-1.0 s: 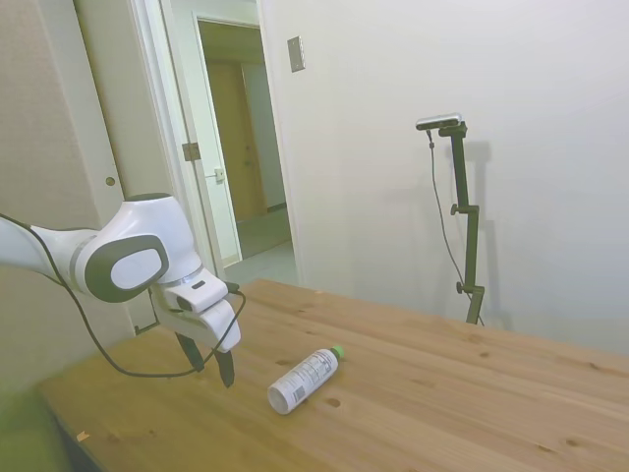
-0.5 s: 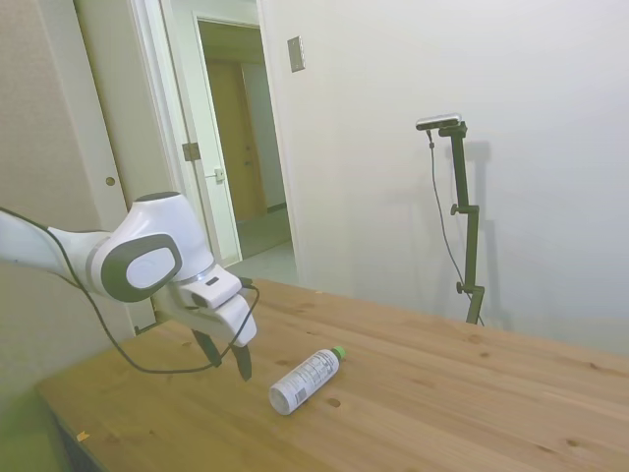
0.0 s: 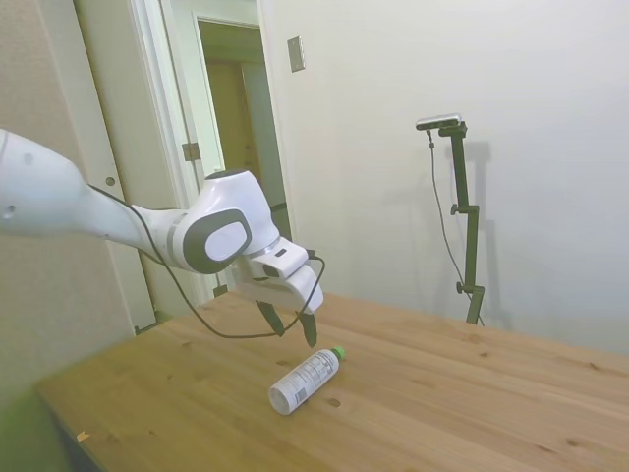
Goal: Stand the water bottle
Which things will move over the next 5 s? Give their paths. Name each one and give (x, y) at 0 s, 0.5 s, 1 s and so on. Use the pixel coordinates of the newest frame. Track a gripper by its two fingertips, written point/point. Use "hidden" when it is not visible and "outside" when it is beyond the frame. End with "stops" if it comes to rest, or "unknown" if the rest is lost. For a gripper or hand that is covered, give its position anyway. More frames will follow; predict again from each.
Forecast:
white water bottle with green cap: (307, 380) (307, 380) (307, 380) (307, 380) (306, 379) (302, 374) (306, 353) (329, 329) (359, 318) (397, 315) (406, 307)
gripper: (312, 341)/(284, 333) (336, 341)/(308, 334) (349, 361)/(322, 353) (350, 366)/(324, 357) (347, 365)/(329, 358) (340, 364)/(333, 361) (344, 331)/(338, 327) (353, 292)/(349, 289) (373, 274)/(369, 271) (405, 273)/(403, 270) (409, 274)/(407, 271)

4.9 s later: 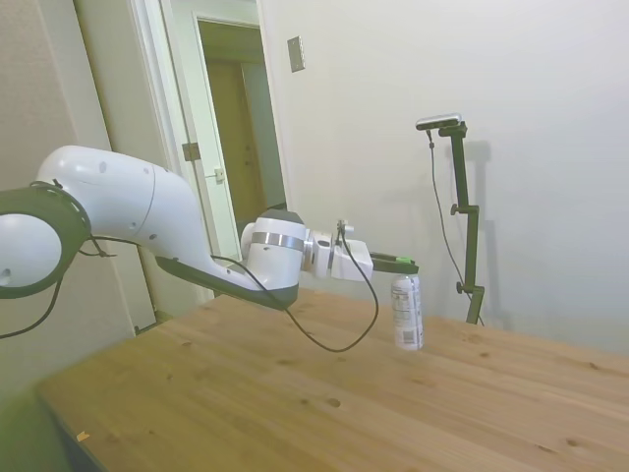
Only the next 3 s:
gripper: (411, 268)/(409, 265) (407, 272)/(404, 269) (405, 272)/(402, 269) (404, 275)/(402, 272) (405, 276)/(399, 269) (388, 278)/(379, 267) (344, 282)/(330, 271)

